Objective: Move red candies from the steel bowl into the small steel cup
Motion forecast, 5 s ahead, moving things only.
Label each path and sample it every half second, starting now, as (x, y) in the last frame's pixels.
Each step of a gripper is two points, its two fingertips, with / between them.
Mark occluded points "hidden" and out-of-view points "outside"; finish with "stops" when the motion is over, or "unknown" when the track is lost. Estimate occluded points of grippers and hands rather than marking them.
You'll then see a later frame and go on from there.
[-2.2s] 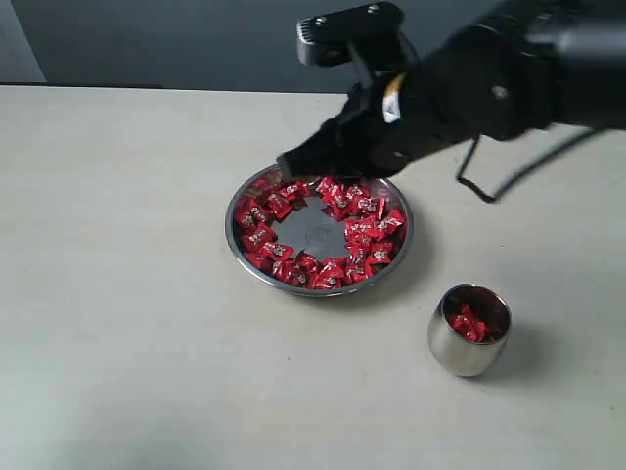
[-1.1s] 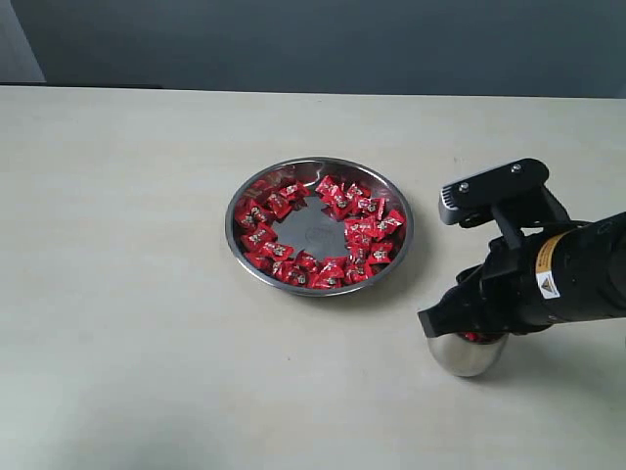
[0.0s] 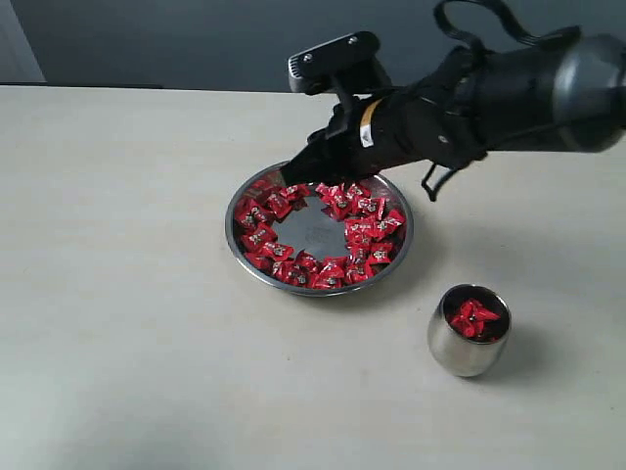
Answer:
red wrapped candy: (337, 204) (337, 204) (334, 200) (323, 191) (315, 183) (476, 264) (471, 284) (469, 303) (471, 311) stops
robot's right gripper: (311, 166)/(335, 156) (318, 199)/(338, 187) (326, 209)/(346, 196) (327, 217)/(342, 206) (323, 165)/(323, 164) (450, 239)/(450, 239) (500, 314)/(500, 314) (461, 306)/(484, 294) (311, 167)/(332, 158) (285, 150)/(313, 143) (288, 187)/(314, 180)

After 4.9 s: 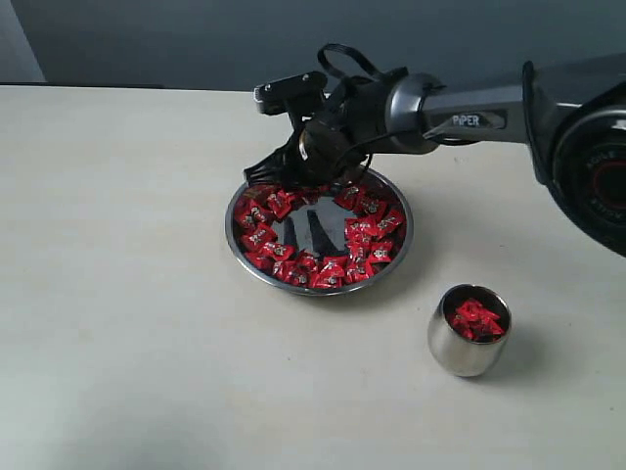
red wrapped candy: (360, 228) (360, 228) (360, 228) (362, 230) (363, 231) (364, 232) (363, 229) (348, 210) (307, 187) (291, 201) (286, 210)
red wrapped candy: (359, 238) (359, 238) (359, 238) (359, 238) (359, 238) (359, 238) (358, 235) (343, 217) (304, 193) (305, 213) (301, 222)
robot's right gripper: (285, 181)/(312, 175) (294, 188)/(317, 181) (327, 228)/(351, 219) (331, 239)/(353, 227) (343, 239)/(363, 225) (352, 228)/(371, 213) (352, 231)/(369, 217) (347, 204)/(347, 203) (320, 185)/(320, 185) (283, 206)/(306, 196) (285, 197)/(307, 185)

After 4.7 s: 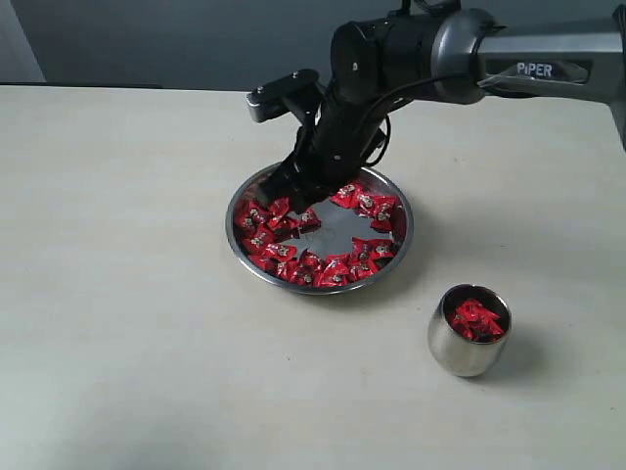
red wrapped candy: (285, 207) (287, 212) (290, 218) (296, 208) (309, 197) (321, 219) (326, 235) (331, 221) (366, 214) (444, 257) (460, 275)
red wrapped candy: (306, 220) (297, 223) (287, 226) (282, 214) (290, 205) (302, 226) (304, 239) stops
robot's right gripper: (288, 210)/(311, 199) (289, 221)/(310, 209) (289, 223)/(307, 213) (299, 217)/(300, 216) (302, 161)/(303, 160) (312, 218)/(330, 205) (317, 245)/(334, 233) (326, 241)/(327, 240) (334, 165)/(335, 164) (442, 267)/(443, 266) (472, 291)/(476, 289)

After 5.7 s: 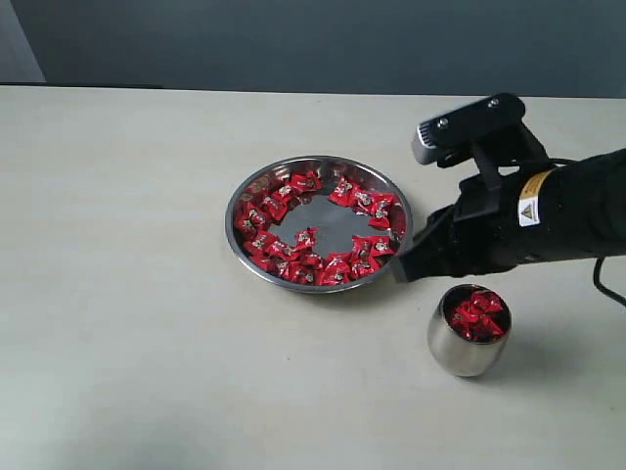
robot's right gripper: (415, 246)/(434, 238) (344, 204)/(360, 196) (307, 233)/(325, 223) (276, 235)/(305, 224) (286, 247)/(303, 239) (297, 179)/(301, 178) (429, 265)/(433, 263) (478, 305)/(483, 303) (473, 322)/(477, 320) (461, 322)/(472, 317) (461, 316)/(484, 305)

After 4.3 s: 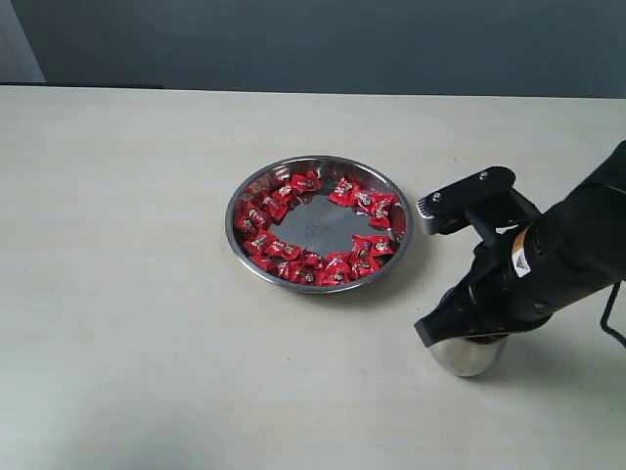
robot's right gripper: (466, 321)/(469, 319) (458, 327)/(480, 317) (466, 298)/(489, 287) (379, 192)/(401, 184) (315, 191)/(345, 177) (354, 196)/(382, 183) (359, 201)/(386, 189) (362, 219)/(387, 208) (367, 214)/(378, 209) (363, 180)/(376, 176) (435, 229)/(452, 224)

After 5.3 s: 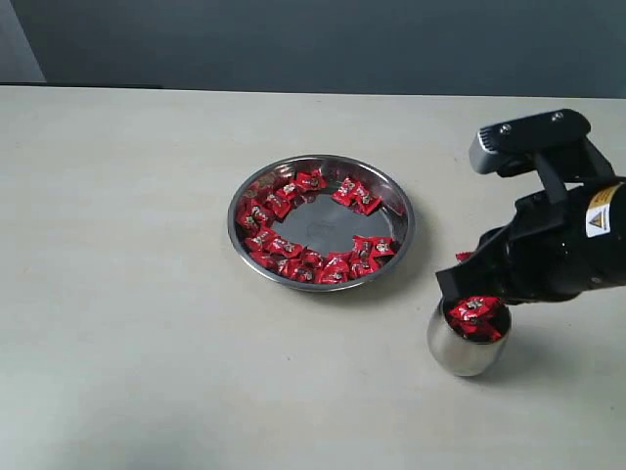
red wrapped candy: (472, 259) (469, 286) (467, 293) (469, 296) (467, 300) (467, 297) (467, 292) (467, 288) stops
robot's right gripper: (461, 274)/(478, 269) (463, 302)/(479, 297) (456, 310)/(472, 305) (465, 312)/(480, 306) (465, 316)/(480, 311) (457, 314)/(475, 307) (461, 301)/(483, 293) (464, 302)/(486, 293) (462, 297)/(484, 288) (462, 305)/(483, 296) (453, 308)/(492, 291)

